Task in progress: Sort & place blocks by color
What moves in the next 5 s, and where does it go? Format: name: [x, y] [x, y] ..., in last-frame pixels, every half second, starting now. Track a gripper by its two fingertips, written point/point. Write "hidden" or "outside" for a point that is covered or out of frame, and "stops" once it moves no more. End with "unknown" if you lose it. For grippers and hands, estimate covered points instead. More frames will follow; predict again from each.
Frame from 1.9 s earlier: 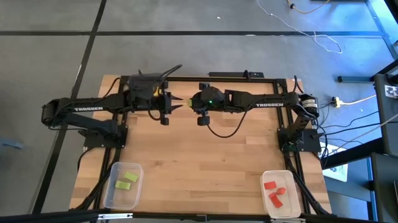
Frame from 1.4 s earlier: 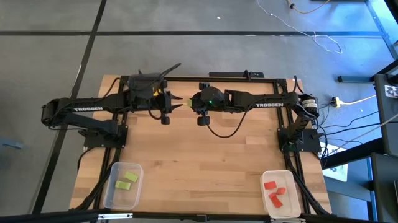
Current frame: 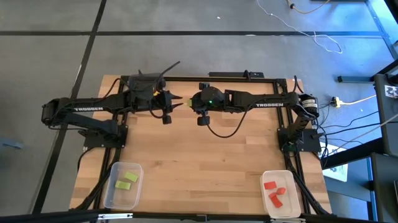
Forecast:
robot's left gripper: [183, 98]/[183, 103] [183, 98]/[183, 103] [183, 98]/[183, 103] [183, 104]/[183, 108] [184, 109]/[183, 114] [185, 105]/[185, 110] [185, 102]/[185, 107] [183, 98]/[183, 102] [184, 101]/[185, 106] stops

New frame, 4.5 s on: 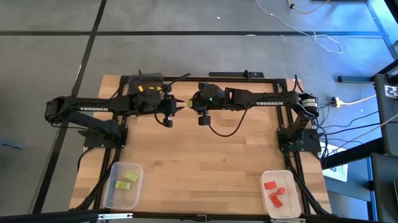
robot's left gripper: [184, 102]/[185, 106] [184, 101]/[185, 106] [184, 101]/[185, 106] [184, 102]/[185, 107] [184, 107]/[185, 111] [183, 106]/[184, 111] [183, 106]/[184, 110] [182, 104]/[183, 108] [182, 106]/[184, 111] [174, 113]/[174, 123] [176, 119]/[176, 129]
robot's right gripper: [190, 106]/[190, 101] [192, 109]/[191, 103] [191, 121]/[191, 116] [193, 125]/[193, 120] [201, 131]/[201, 126] [200, 132]/[201, 126] stops

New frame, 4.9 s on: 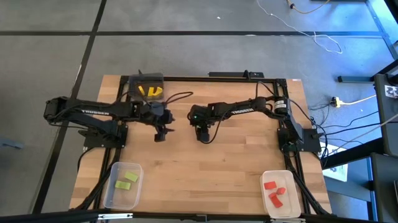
robot's left gripper: [175, 121]/[175, 130] [176, 118]/[176, 127] [176, 118]/[176, 127] [176, 118]/[176, 128] [176, 118]/[176, 128] [176, 118]/[176, 128] [176, 118]/[176, 128] [174, 123]/[178, 128] [173, 117]/[178, 119] [169, 106]/[173, 109] [167, 96]/[169, 98]
robot's right gripper: [198, 131]/[198, 125] [197, 131]/[197, 125] [194, 130]/[195, 124] [194, 130]/[195, 125] [194, 132]/[194, 122] [197, 132]/[197, 123] [195, 130]/[196, 126] [185, 125]/[185, 120] [180, 120]/[180, 115] [180, 110]/[180, 104] [176, 100]/[176, 94]

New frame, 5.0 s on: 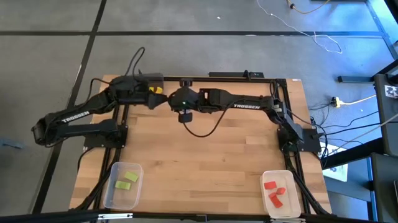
small green block: hidden hidden hidden hidden hidden hidden hidden [152, 116] [121, 140] [119, 146] [124, 154]
robot's left gripper: [167, 96]/[169, 98] [169, 95]/[172, 97] [171, 94]/[173, 96] [172, 96]/[174, 98] [175, 97]/[177, 99] [175, 97]/[177, 98] [173, 96]/[174, 98] [155, 116]/[155, 119] [115, 144]/[114, 147] [118, 147]/[117, 150] [124, 154]/[122, 157]
robot's right gripper: [176, 100]/[176, 94] [172, 100]/[173, 94] [173, 99]/[173, 93] [172, 99]/[172, 94] [172, 99]/[172, 93] [172, 100]/[172, 94] [173, 103]/[173, 92] [179, 100]/[181, 89] [181, 99]/[184, 88] [182, 98]/[186, 88] [184, 96]/[188, 85]

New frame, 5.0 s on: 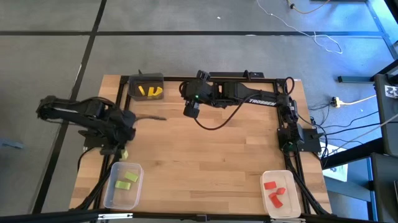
small green block: [124, 154] [129, 167] hidden hidden hidden [134, 186] stops
robot's left gripper: [124, 154]/[122, 157] [127, 166]/[127, 170] [128, 179]/[129, 183] [130, 183]/[131, 188] [130, 181]/[132, 188] [142, 145]/[143, 147] [129, 106]/[129, 106] [114, 92]/[114, 92] [115, 92]/[115, 92] [124, 112]/[124, 112] [139, 129]/[139, 129]
robot's right gripper: [184, 96]/[188, 85] [188, 103]/[190, 93] [193, 117]/[192, 107] [193, 117]/[192, 107] [195, 116]/[194, 106] [209, 115]/[209, 105] [210, 108]/[210, 108] [228, 100]/[228, 100] [249, 99]/[249, 99] [251, 107]/[251, 107] [237, 127]/[237, 127]

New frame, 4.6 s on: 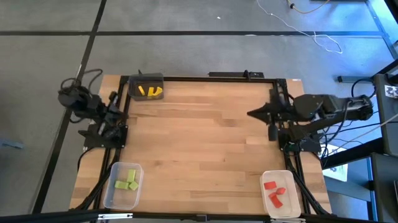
robot's left gripper: [127, 116]/[127, 116] [141, 131]/[141, 131] [150, 134]/[150, 134] [155, 129]/[155, 129] [158, 125]/[158, 125] stops
robot's right gripper: [248, 112]/[248, 112] [236, 128]/[236, 128] [241, 127]/[241, 127] [246, 129]/[246, 129] [246, 132]/[246, 132] [244, 135]/[244, 135] stops

